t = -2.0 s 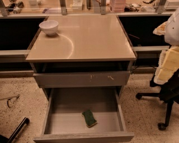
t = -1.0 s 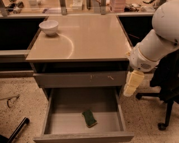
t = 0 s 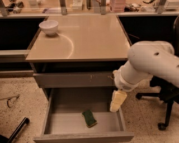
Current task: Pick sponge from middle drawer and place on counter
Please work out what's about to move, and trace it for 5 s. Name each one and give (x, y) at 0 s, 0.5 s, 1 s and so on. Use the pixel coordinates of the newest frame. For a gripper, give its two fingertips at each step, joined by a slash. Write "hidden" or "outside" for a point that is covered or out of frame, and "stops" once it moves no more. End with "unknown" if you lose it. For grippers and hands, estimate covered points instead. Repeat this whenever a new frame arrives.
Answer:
robot gripper: (113, 111)/(114, 72) (108, 118)/(108, 80) (104, 119)/(105, 83) (99, 119)/(104, 85) (94, 118)/(102, 87) (92, 118)/(100, 88) (86, 117)/(95, 91) (85, 119)/(93, 94) (84, 119)/(93, 95) (81, 123)/(91, 100) (78, 129)/(88, 106)

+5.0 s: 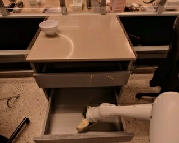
green and yellow sponge: (89, 118) (89, 120) (88, 122) (89, 122) (92, 120) (95, 119) (95, 118) (93, 107) (93, 104) (93, 96) (94, 72)
robot gripper: (78, 129)/(88, 106) (78, 126)/(86, 109) (79, 124)/(84, 112) (80, 121)/(83, 113) (83, 118)/(85, 111) (86, 117)/(87, 109) (86, 115)/(88, 108) (83, 106)/(86, 97) (83, 103)/(85, 94) (83, 95)/(85, 86) (82, 71)/(85, 61)

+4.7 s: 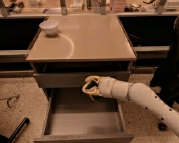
green and yellow sponge: (93, 90) (94, 62) (93, 48) (91, 41) (89, 34) (87, 35) (85, 37) (83, 39) (83, 39) (83, 38) (80, 40)
robot gripper: (83, 90)/(86, 81) (82, 61)/(85, 51) (80, 47)/(84, 36) (79, 41)/(81, 29) (77, 35)/(79, 22) (76, 37)/(77, 25) (75, 39)/(75, 27) (73, 42)/(73, 32) (73, 42)/(73, 32) (73, 41)/(73, 28) (75, 45)/(74, 21)

